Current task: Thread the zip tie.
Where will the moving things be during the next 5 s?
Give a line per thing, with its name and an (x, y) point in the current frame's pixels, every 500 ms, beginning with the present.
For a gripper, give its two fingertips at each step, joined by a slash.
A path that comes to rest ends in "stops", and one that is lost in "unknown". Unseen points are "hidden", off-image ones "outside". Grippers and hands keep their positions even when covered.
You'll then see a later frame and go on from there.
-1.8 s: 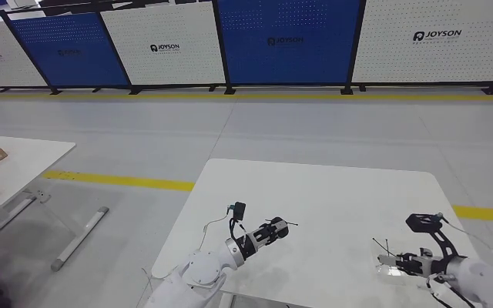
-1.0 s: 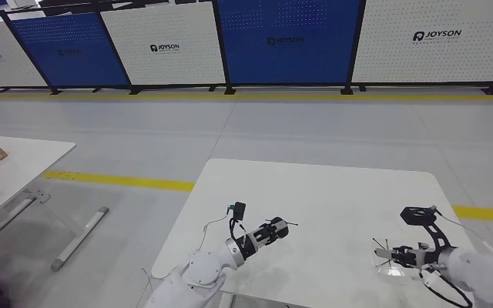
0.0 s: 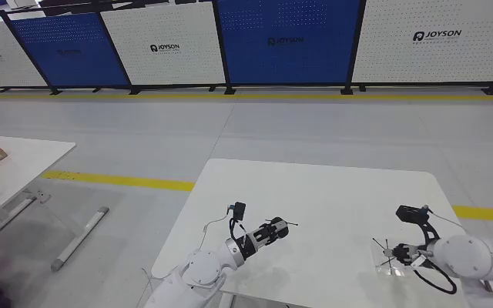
black zip tie: (389, 256) (389, 256) (389, 256) (389, 256) (389, 256) (389, 256) (393, 254) (397, 253) (407, 236) (407, 234) (411, 231)
robot's right gripper: (382, 253)/(405, 257) (384, 256)/(398, 258) (383, 257)/(395, 260) (382, 257)/(392, 259) (383, 257)/(391, 259) (386, 258)/(387, 258) (389, 255)/(389, 255) (395, 255)/(395, 255) (402, 234)/(402, 234) (402, 233)/(402, 233) (410, 223)/(410, 224)

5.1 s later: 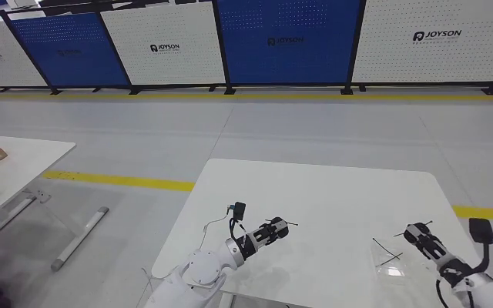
black zip tie: (281, 222) (294, 226) (303, 230) (303, 230) (303, 230) (305, 229) (306, 227) stops
black zip tie: (413, 229) (413, 229) (409, 230) (388, 234) (367, 239) (360, 237) (353, 236) (345, 235) (343, 231) (341, 228) (340, 225)
robot's left gripper: (287, 221)/(288, 221) (290, 221)/(290, 221) (310, 230)/(310, 230) (310, 230)/(310, 230) (310, 230)/(310, 230) (318, 229)/(318, 229) (318, 229)/(318, 229) (314, 225)/(314, 225) stops
robot's right gripper: (407, 225)/(407, 225) (407, 224)/(407, 225) (407, 224)/(407, 225) (370, 232)/(370, 232) (362, 234)/(362, 234) (355, 229)/(355, 229) (346, 230)/(346, 230) (341, 229)/(341, 229) (339, 222)/(339, 222) (340, 221)/(340, 221) (336, 220)/(336, 220)

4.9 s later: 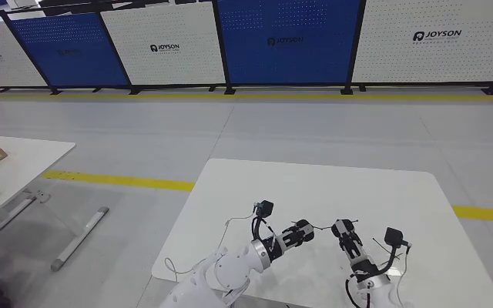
robot's left gripper: (314, 225)/(314, 224) (314, 225)/(314, 224) (314, 225)/(314, 224) (314, 225)/(314, 224) (314, 225)/(314, 224) (314, 225)/(314, 224) (315, 224)/(315, 223) (317, 227)/(317, 227) (312, 229)/(324, 229) (319, 230)/(323, 229) (324, 231)/(325, 231)
robot's right gripper: (336, 220)/(336, 220) (336, 219)/(336, 219) (336, 220)/(336, 220) (338, 220)/(338, 220) (333, 221)/(333, 221) (326, 223)/(326, 223) (331, 223)/(331, 223) stops

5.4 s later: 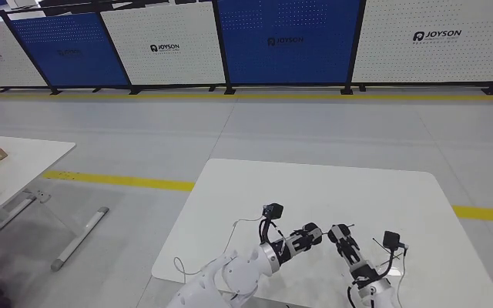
black zip tie: (311, 229) (316, 232) (311, 229) (308, 226) (309, 226) (309, 226) (310, 226) (310, 222) (308, 217) (310, 217) (315, 220)
black zip tie: (336, 230) (334, 231) (335, 231) (334, 229) (334, 229) (335, 229) (335, 229) (335, 225) (334, 217) (337, 217) (341, 220)
robot's left gripper: (322, 228)/(323, 228) (327, 232)/(327, 232) (322, 228)/(322, 228) (319, 225)/(319, 225) (323, 227)/(323, 227) (320, 227)/(323, 227) (312, 223)/(321, 221) (319, 224)/(319, 224) (314, 214)/(314, 214) (315, 212)/(315, 212) (318, 216)/(318, 216)
robot's right gripper: (332, 225)/(332, 225) (329, 226)/(330, 227) (331, 225)/(333, 228) (334, 225)/(336, 228) (331, 228)/(331, 228) (336, 227)/(337, 227) (337, 227)/(337, 227) (335, 228)/(335, 228) (333, 233)/(345, 239) (325, 234)/(352, 235) (323, 234)/(356, 234)

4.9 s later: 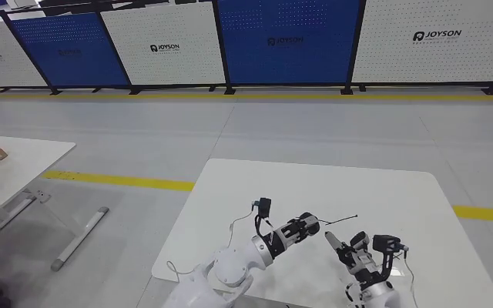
black zip tie: (315, 219) (317, 221) (317, 223) (318, 225) (318, 226) (317, 226) (317, 226) (316, 226) (316, 227) (315, 227) (304, 216)
black zip tie: (341, 219) (342, 220) (344, 223) (346, 226) (346, 226) (346, 226) (340, 228) (334, 229) (326, 230) (321, 230) (311, 222)
robot's left gripper: (318, 216)/(318, 216) (319, 217)/(319, 217) (320, 218)/(320, 218) (323, 223)/(323, 222) (323, 223)/(323, 222) (324, 223)/(324, 222) (323, 223)/(323, 222) (327, 224)/(327, 224) (325, 221)/(325, 221) (328, 227)/(328, 227) (312, 211)/(312, 211)
robot's right gripper: (325, 233)/(355, 234) (321, 234)/(355, 233) (320, 231)/(343, 229) (321, 230)/(335, 229) (321, 232)/(333, 230) (323, 230)/(333, 229) (328, 229)/(328, 229) (325, 231)/(325, 231) (324, 232)/(324, 232) (323, 233)/(323, 233) (330, 233)/(354, 229)

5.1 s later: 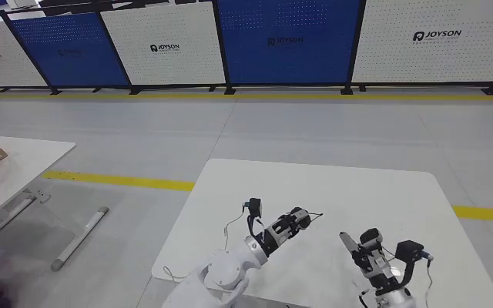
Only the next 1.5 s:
black zip tie: (302, 213) (277, 209) stops
black zip tie: (309, 220) (283, 216) stops
robot's left gripper: (308, 209)/(308, 209) (282, 205)/(282, 205) stops
robot's right gripper: (341, 234)/(366, 230) (423, 235)/(437, 243) stops

